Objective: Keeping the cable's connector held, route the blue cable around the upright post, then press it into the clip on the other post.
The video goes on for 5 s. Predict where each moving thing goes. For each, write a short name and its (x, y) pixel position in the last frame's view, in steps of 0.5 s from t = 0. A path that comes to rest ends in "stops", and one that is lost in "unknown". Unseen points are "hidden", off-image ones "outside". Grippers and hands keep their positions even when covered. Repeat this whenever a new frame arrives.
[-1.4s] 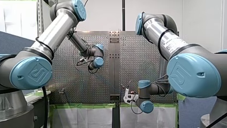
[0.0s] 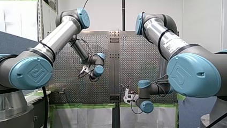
robot's left gripper: (94, 76) (98, 79) (101, 82) (105, 83) (109, 85) (111, 91) (118, 91) (119, 91) (118, 91) (118, 90) (119, 89)

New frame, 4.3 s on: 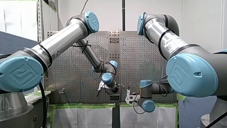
thin blue cable: (94, 88) (94, 87) (94, 88) (95, 88) (95, 88) (96, 88) (97, 88) (97, 88) (98, 89) (98, 91) (99, 98)
robot's left gripper: (117, 91) (119, 88) (119, 89) (119, 88) (119, 89) (119, 87) (118, 85) (118, 84) (116, 88) (115, 89) (113, 88)
robot's right gripper: (135, 96) (137, 95) (138, 94) (139, 91) (141, 90) (142, 88) (145, 86) (147, 87) (147, 87) (147, 86) (149, 87)

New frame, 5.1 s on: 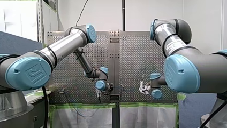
thin blue cable: (99, 100) (99, 104) (99, 107) (99, 107) stops
robot's left gripper: (113, 88) (109, 87) (112, 87) (115, 90) (118, 90) (119, 92) (121, 88) (122, 87) (120, 86) (115, 81) (109, 77)

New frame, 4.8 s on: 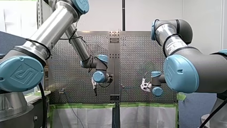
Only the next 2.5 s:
robot's left gripper: (111, 79) (107, 75) (104, 72) stops

